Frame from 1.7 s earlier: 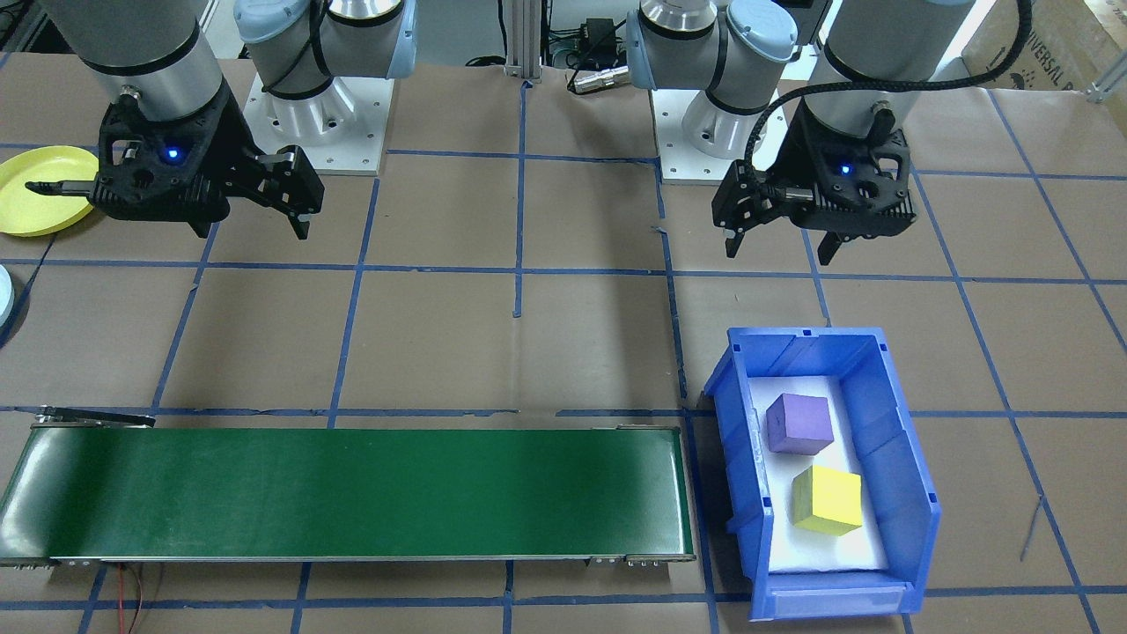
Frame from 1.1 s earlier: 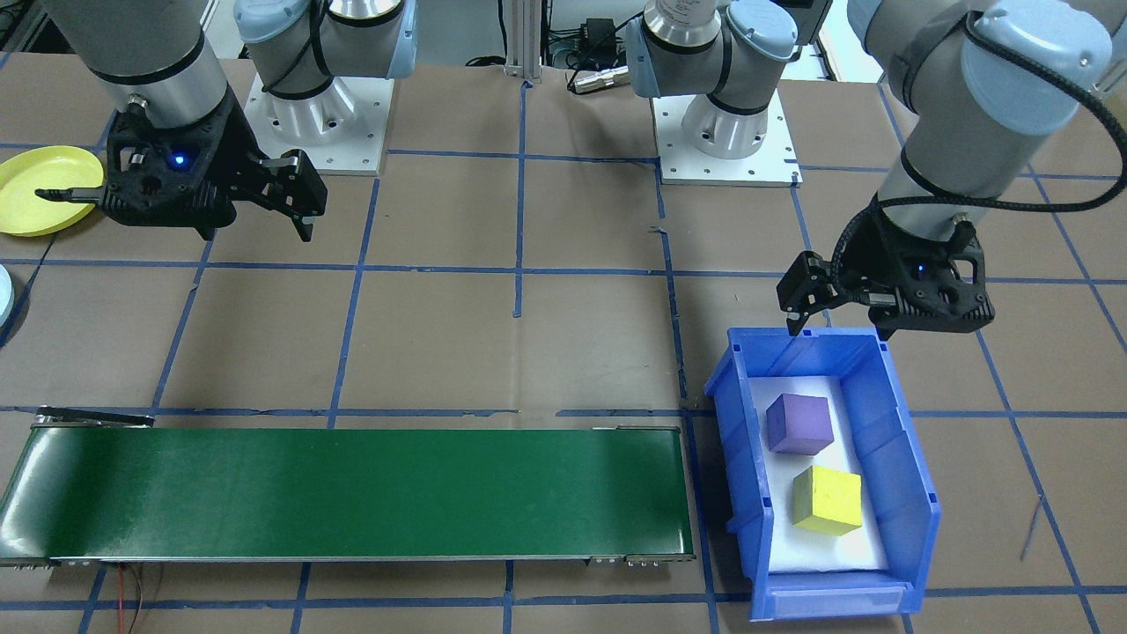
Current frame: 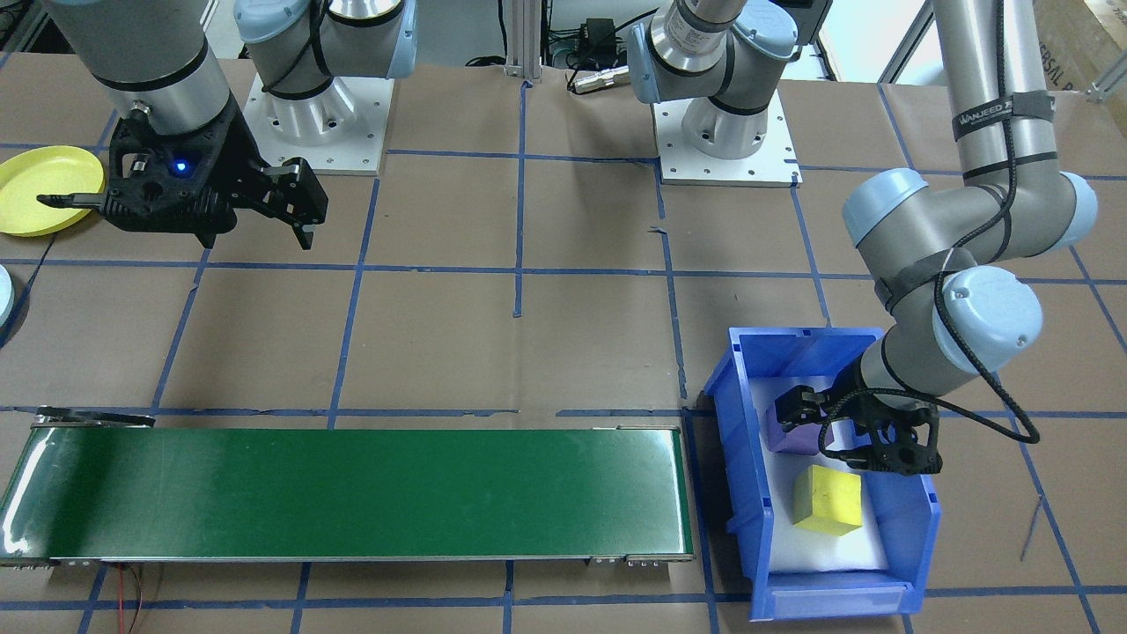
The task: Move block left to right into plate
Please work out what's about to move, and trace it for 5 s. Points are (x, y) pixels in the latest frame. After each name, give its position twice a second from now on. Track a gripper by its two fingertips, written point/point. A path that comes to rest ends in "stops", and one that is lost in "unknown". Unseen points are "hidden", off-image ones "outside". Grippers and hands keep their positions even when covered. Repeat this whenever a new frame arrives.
purple block: (798, 423) (798, 423) (816, 424) (838, 402) (795, 413) (705, 456) (631, 488) (598, 493) (565, 498) (536, 498) (507, 498)
right gripper: (780, 432)/(842, 449) (768, 416)/(832, 434) (787, 410)/(851, 429) (806, 385)/(871, 388) (763, 395)/(828, 391) (674, 437)/(739, 436) (635, 465)/(704, 467) (720, 459)/(799, 464) (805, 453)/(894, 460) (799, 467)/(880, 475) (794, 481)/(866, 491)

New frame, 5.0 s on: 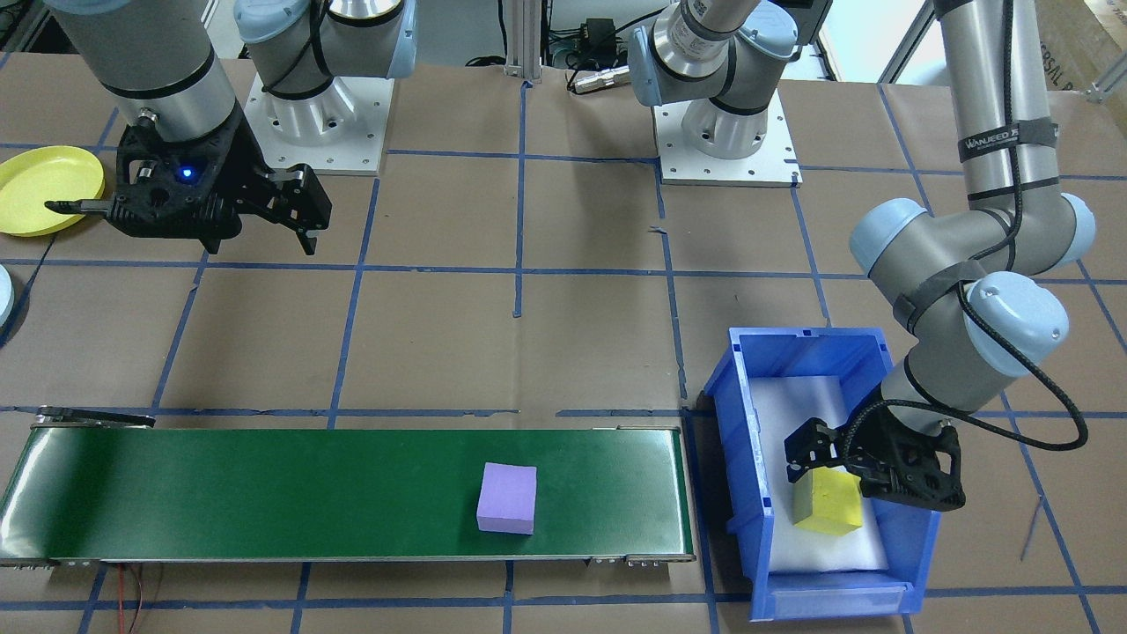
purple block: (507, 498) (478, 498) (449, 498) (419, 498) (389, 498) (359, 498) (330, 498) (301, 498) (272, 498) (242, 498) (212, 499)
yellow block: (828, 498) (825, 499) (823, 500) (768, 469) (691, 426) (637, 414) (611, 443) (585, 472) (558, 484) (530, 484) (501, 485)
left gripper: (213, 254)/(310, 254) (212, 254)/(310, 254) (212, 254)/(310, 255) (146, 298)/(244, 296) (55, 359)/(151, 352) (14, 408)/(105, 399) (37, 440)/(120, 433) (60, 472)/(135, 468) (75, 487)/(146, 484) (83, 489)/(154, 486) (98, 494)/(166, 488)
right gripper: (794, 481)/(866, 491) (793, 487)/(863, 498) (791, 493)/(860, 504) (740, 461)/(805, 471) (669, 413)/(728, 422) (641, 376)/(703, 385) (669, 352)/(745, 362) (698, 329)/(787, 339) (721, 294)/(815, 300) (742, 251)/(832, 249) (752, 246)/(843, 241)

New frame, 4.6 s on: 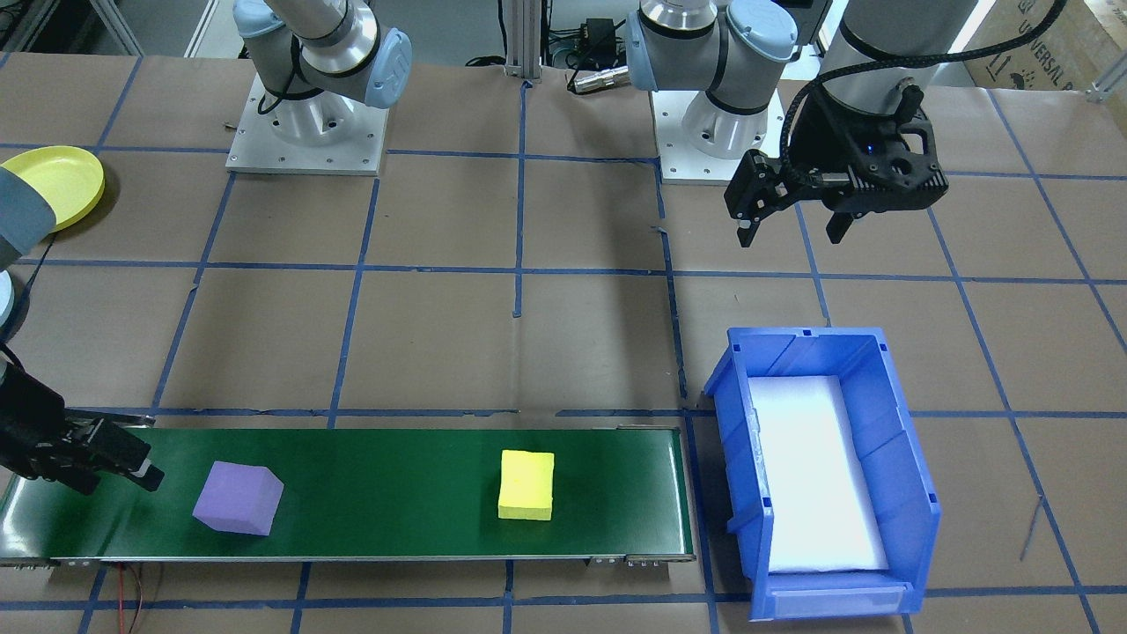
purple block: (238, 498) (208, 499) (178, 500) (141, 500) hidden hidden hidden hidden hidden hidden hidden
yellow block: (527, 484) (497, 485) (468, 486) (439, 486) (408, 486) (378, 486) (347, 486) (317, 486) (288, 486) (257, 486) (225, 486)
left gripper: (85, 490)/(155, 486) (100, 494)/(168, 488) (115, 499)/(181, 491) (102, 498)/(168, 496) outside outside outside outside outside outside (0, 430)/(62, 426)

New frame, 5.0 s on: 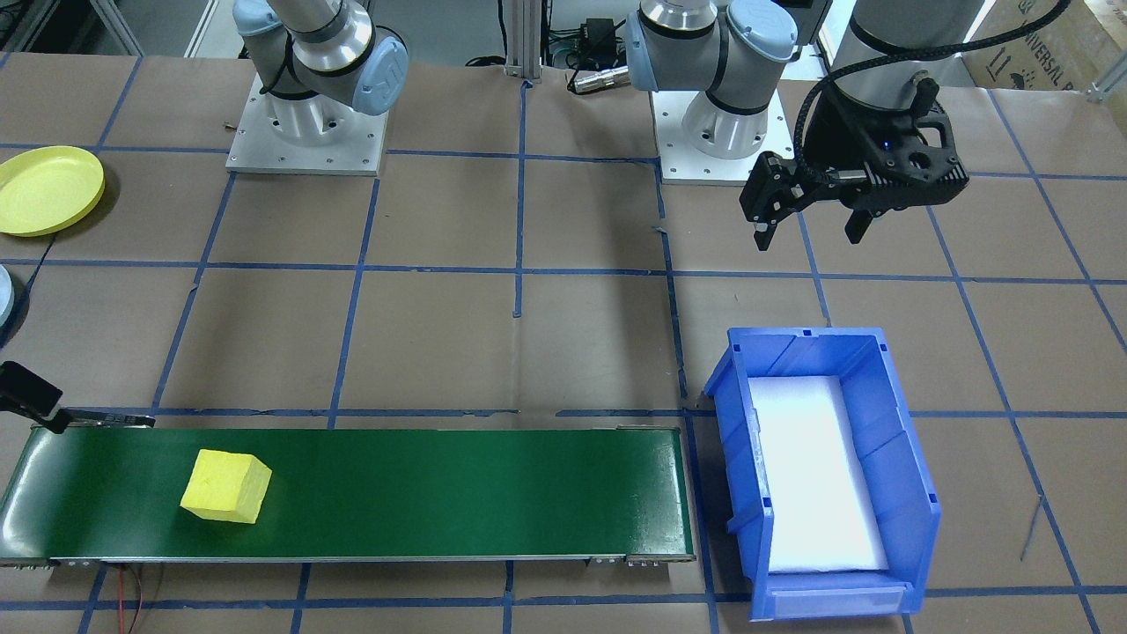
yellow block: (225, 486) (195, 487) (164, 488) (121, 473) (74, 452) (39, 394) (18, 285) (1, 191) (8, 185) hidden hidden
left gripper: (0, 430)/(62, 426) (45, 454)/(109, 452) (89, 479)/(157, 479) (71, 472)/(143, 472) (28, 452)/(104, 453) (3, 394)/(68, 395) (1, 286)/(38, 285) (0, 193)/(14, 190) (0, 188)/(25, 185) (18, 214)/(63, 206) (42, 253)/(113, 237)

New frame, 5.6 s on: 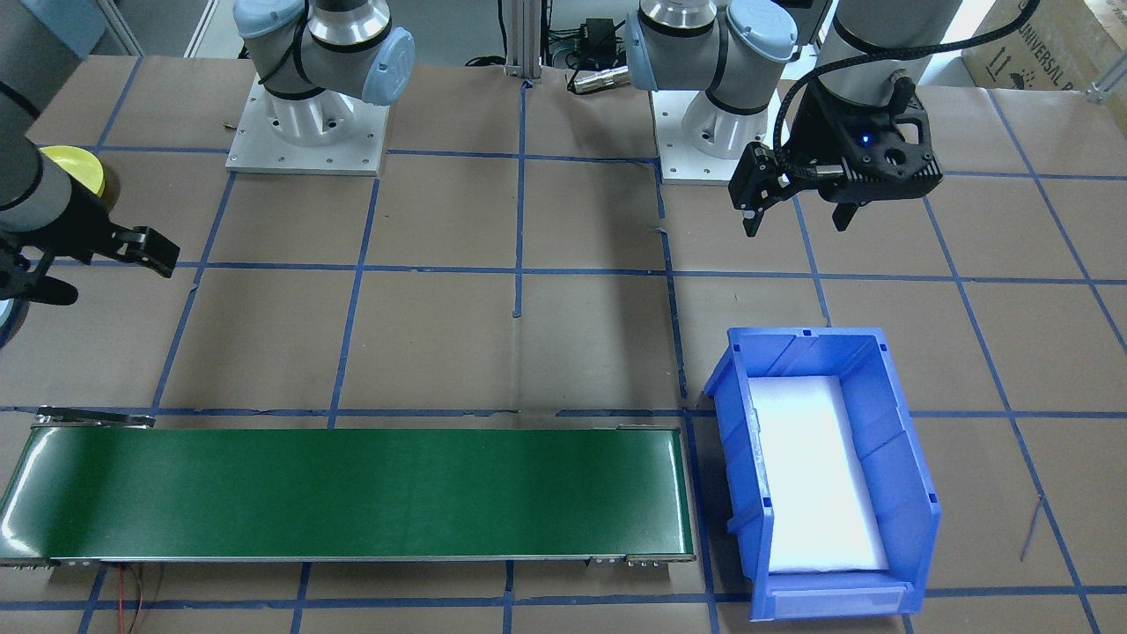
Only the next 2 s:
left gripper: (70, 298)/(169, 273) (113, 276)/(212, 261) (155, 254)/(255, 250) (191, 235)/(292, 239) (188, 231)/(289, 236)

